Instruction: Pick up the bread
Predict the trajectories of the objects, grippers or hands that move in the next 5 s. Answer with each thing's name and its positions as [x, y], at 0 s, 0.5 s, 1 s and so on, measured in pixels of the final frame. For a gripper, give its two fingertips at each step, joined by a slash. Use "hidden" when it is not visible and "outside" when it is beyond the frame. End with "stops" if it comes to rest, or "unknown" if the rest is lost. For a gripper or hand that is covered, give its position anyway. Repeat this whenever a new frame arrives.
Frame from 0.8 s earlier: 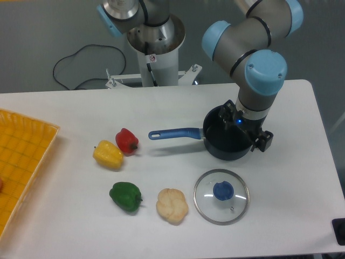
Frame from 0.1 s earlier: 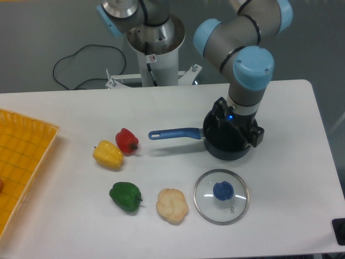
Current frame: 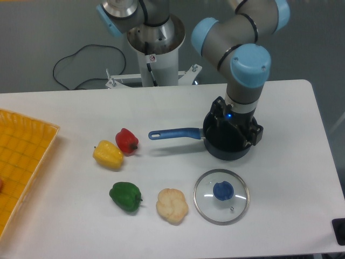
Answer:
round beige bread: [172, 206] [172, 206] [172, 206] [172, 206] [172, 206] [172, 206] [172, 206] [173, 206] [174, 207] [175, 205] [185, 188]
gripper: [248, 142]/[224, 123] [248, 139]/[217, 132] [223, 160]/[192, 154] [203, 179]/[175, 170] [187, 190]/[162, 180] [182, 193]/[159, 182] [185, 196]/[163, 186] [183, 196]/[166, 188] [177, 194]/[172, 192] [176, 193]/[176, 193] [184, 174]/[184, 174]

